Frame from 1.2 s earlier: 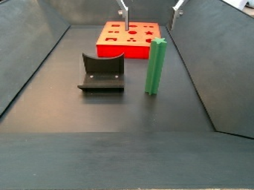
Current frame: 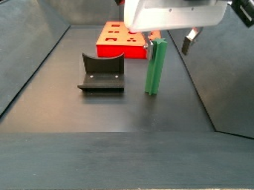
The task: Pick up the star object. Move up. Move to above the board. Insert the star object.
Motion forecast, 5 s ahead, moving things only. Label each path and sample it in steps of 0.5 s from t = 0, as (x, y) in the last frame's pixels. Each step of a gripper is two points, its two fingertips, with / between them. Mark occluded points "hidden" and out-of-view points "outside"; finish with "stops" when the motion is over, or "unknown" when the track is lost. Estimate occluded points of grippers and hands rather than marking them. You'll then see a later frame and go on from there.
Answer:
green star-shaped peg: (156, 66) (163, 65) (164, 66) (166, 61) (169, 49) (176, 31) (167, 19) (158, 7) hidden hidden (150, 2)
gripper: (151, 58)/(182, 54) (159, 57)/(172, 55) (160, 57)/(174, 55) (159, 56)/(173, 55) (163, 37)/(178, 36) (177, 14)/(192, 15) outside outside outside outside outside

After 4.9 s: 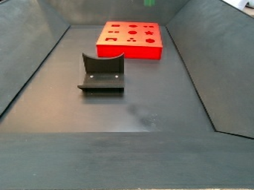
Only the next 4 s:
green star-shaped peg: (149, 2) (151, 5) (151, 7) (149, 9) (149, 11) (150, 12) (150, 13) (149, 14) (149, 17)
gripper: outside outside outside outside outside outside/(155, 0) outside/(155, 1) (147, 2)/(153, 4) (147, 6)/(152, 8)

